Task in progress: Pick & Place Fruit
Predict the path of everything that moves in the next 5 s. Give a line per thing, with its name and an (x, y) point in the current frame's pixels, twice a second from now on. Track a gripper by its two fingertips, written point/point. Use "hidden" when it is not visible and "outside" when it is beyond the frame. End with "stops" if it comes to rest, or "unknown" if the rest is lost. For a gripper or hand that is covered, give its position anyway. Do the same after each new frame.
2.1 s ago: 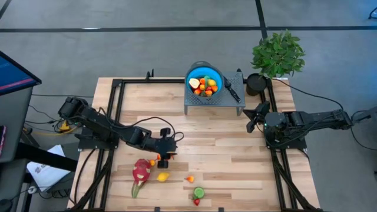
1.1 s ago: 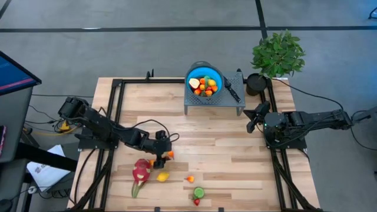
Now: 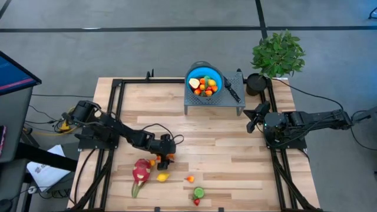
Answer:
orange-red toy fruit: (170, 156) (170, 155) (171, 154) (171, 153) (172, 153) (173, 153) (174, 154) (186, 144) (200, 131) (201, 94) (198, 72)
robot's left gripper: (175, 151)/(174, 162) (174, 150)/(173, 161) (173, 150)/(173, 158) (173, 151)/(173, 156) (173, 151)/(173, 156) (173, 151)/(173, 156) (175, 153)/(175, 157) (188, 146)/(188, 151) (203, 129)/(203, 134) (208, 93)/(210, 98) (199, 68)/(201, 72)

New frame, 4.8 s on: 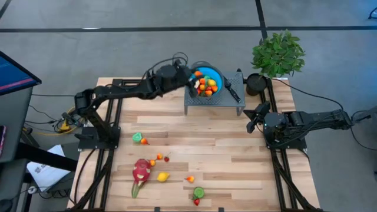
orange-red toy fruit: (198, 74) (199, 72) (204, 81) stops
robot's left gripper: (200, 71)/(203, 76) (200, 68)/(202, 72) (199, 66)/(203, 73) (200, 67)/(204, 75) (202, 71)/(206, 78) (207, 81)/(209, 85) (205, 110)/(206, 112) (196, 138)/(196, 139) (184, 139)/(184, 140) (177, 136)/(180, 142) (171, 145)/(175, 151)

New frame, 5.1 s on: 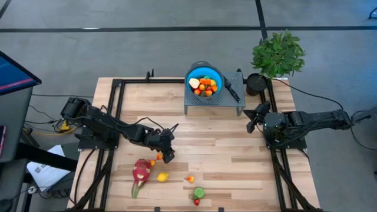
robot's left gripper: (171, 145)/(175, 151) (169, 150)/(172, 155) (169, 150)/(171, 154) (169, 150)/(172, 155) (169, 150)/(172, 154) (169, 151)/(171, 156) (169, 150)/(171, 153) (170, 152)/(171, 152) (171, 152)/(171, 152) (183, 145)/(183, 145) (192, 135)/(192, 135)

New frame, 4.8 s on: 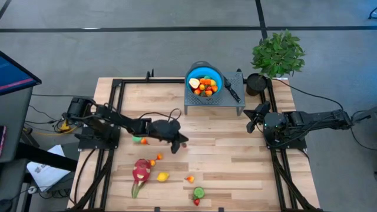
dark red cherry: (184, 145) (194, 130) (198, 112) (197, 94) (197, 77) (199, 72) hidden hidden (194, 88) stops
robot's left gripper: (188, 140)/(188, 140) (197, 127)/(197, 127) (204, 104)/(204, 104) (199, 79)/(199, 79) (200, 73)/(200, 73) (199, 67)/(200, 67) (198, 65)/(201, 69) (200, 68)/(202, 71) (201, 76)/(202, 78) (184, 103)/(184, 103) (176, 121)/(176, 121)

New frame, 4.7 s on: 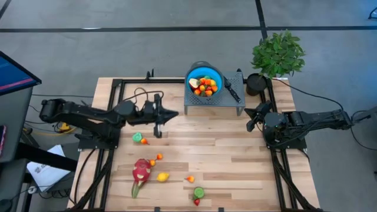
robot's left gripper: (179, 112)/(179, 113) (176, 121)/(176, 122) (182, 130)/(182, 130) (175, 138)/(175, 138) (160, 155)/(160, 155) (160, 154)/(160, 155) (161, 152)/(162, 153) (160, 150)/(161, 153) (158, 145)/(164, 153) (156, 148)/(162, 156) (154, 153)/(159, 160)

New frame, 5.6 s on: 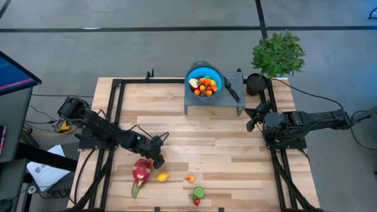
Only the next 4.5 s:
robot's left gripper: (158, 153)/(163, 160) (158, 154)/(163, 160) (159, 155)/(162, 159) (160, 156)/(162, 159) (160, 155)/(163, 158) (161, 154)/(163, 158) (161, 154)/(164, 158) (162, 155)/(165, 158) (169, 142)/(172, 145) (172, 108)/(174, 112)

